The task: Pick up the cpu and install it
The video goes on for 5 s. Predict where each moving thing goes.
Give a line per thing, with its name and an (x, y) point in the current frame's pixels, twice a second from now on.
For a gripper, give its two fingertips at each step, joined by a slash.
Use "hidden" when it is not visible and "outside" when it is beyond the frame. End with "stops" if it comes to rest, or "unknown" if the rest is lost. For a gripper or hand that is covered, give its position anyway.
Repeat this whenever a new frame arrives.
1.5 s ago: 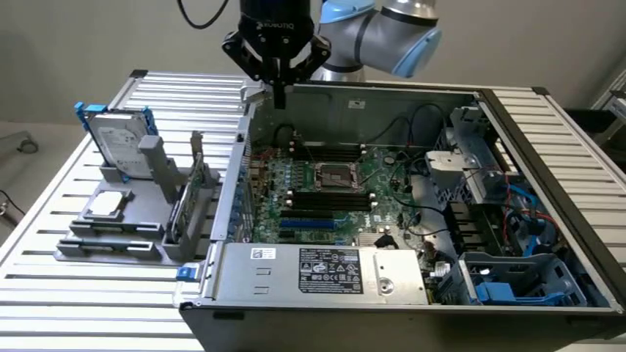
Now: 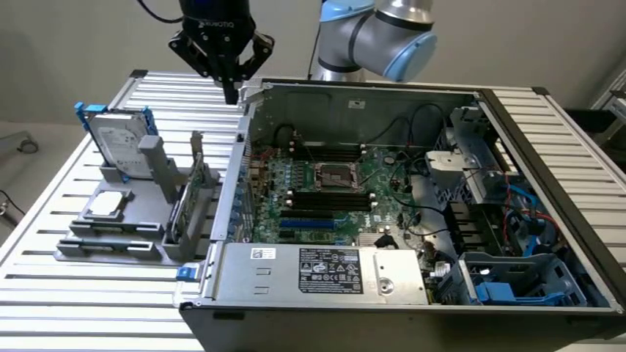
gripper: (233, 102)/(233, 102) (219, 103)/(218, 103) (204, 104)/(203, 104) (189, 106)/(189, 106) (175, 108)/(175, 108) (161, 109)/(161, 109) (148, 111)/(147, 111) (134, 112)/(134, 112) (120, 114)/(120, 114) (107, 117)/(106, 117) (95, 120)/(95, 120)

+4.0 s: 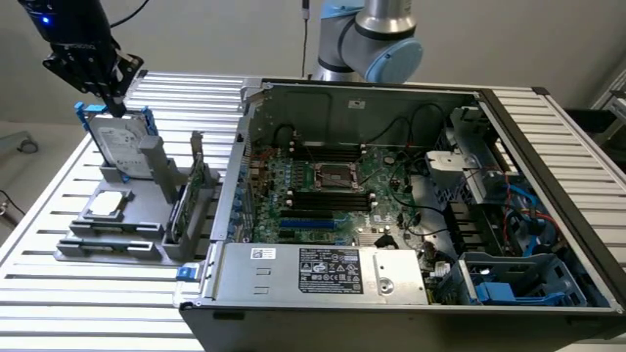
gripper: (120, 114)/(120, 114) (107, 117)/(106, 117) (95, 120)/(95, 120) (89, 123)/(88, 123) (82, 128)/(82, 128) (75, 136)/(74, 136) (72, 140)/(71, 140) (72, 140)/(71, 140) (72, 140)/(71, 140) (73, 140)/(70, 140) (80, 141)/(63, 139)

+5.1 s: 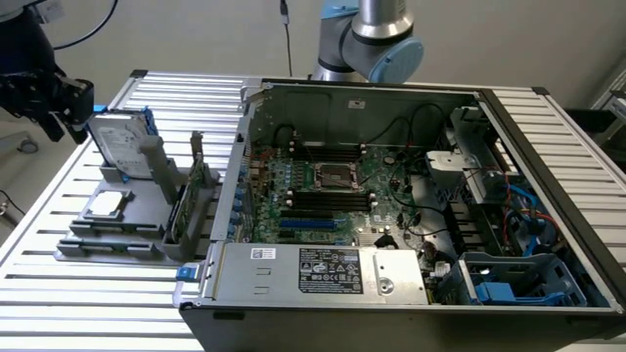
gripper: (81, 141)/(62, 139) (88, 142)/(57, 139) (91, 146)/(58, 143) (93, 151)/(60, 148) (94, 157)/(62, 154) (94, 164)/(62, 161) (93, 175)/(61, 172) (100, 179)/(68, 177) (106, 183)/(74, 181) (109, 186)/(78, 184) (112, 189)/(81, 187)

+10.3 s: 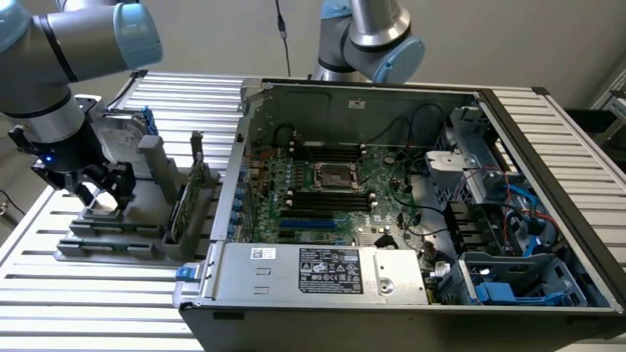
silver square CPU: (106, 203) (106, 203) (106, 203) (106, 203) (106, 203) (105, 202) (105, 201) (102, 196) (97, 188) (90, 179) (85, 170)
gripper: (124, 205)/(91, 203) (124, 206)/(91, 203) (124, 206)/(91, 203) (123, 206)/(93, 203) (121, 206)/(96, 203) (121, 205)/(96, 202) (121, 203)/(95, 201) (118, 199)/(92, 196) (114, 191)/(87, 188) (108, 182)/(81, 179) (103, 173)/(74, 170)

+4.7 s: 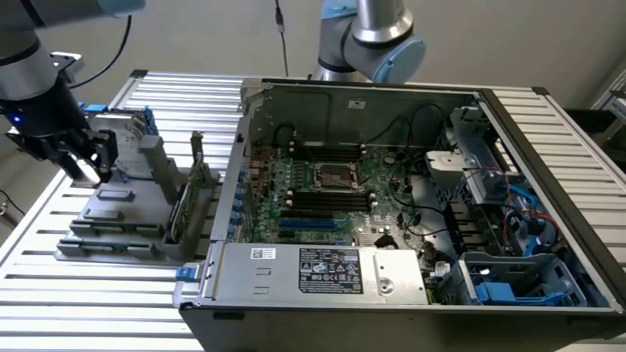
silver square CPU: (88, 176) (82, 166) (84, 155) (91, 144) (100, 132) (110, 121) (125, 118) (141, 117) (158, 117) (175, 117) (192, 116)
gripper: (106, 178)/(78, 175) (101, 169)/(72, 166) (103, 159)/(73, 155) (112, 148)/(81, 144) (122, 136)/(90, 133) (133, 125)/(100, 122) (148, 122)/(115, 118) (165, 121)/(131, 118) (181, 121)/(148, 117) (198, 120)/(165, 117) (214, 120)/(181, 116)

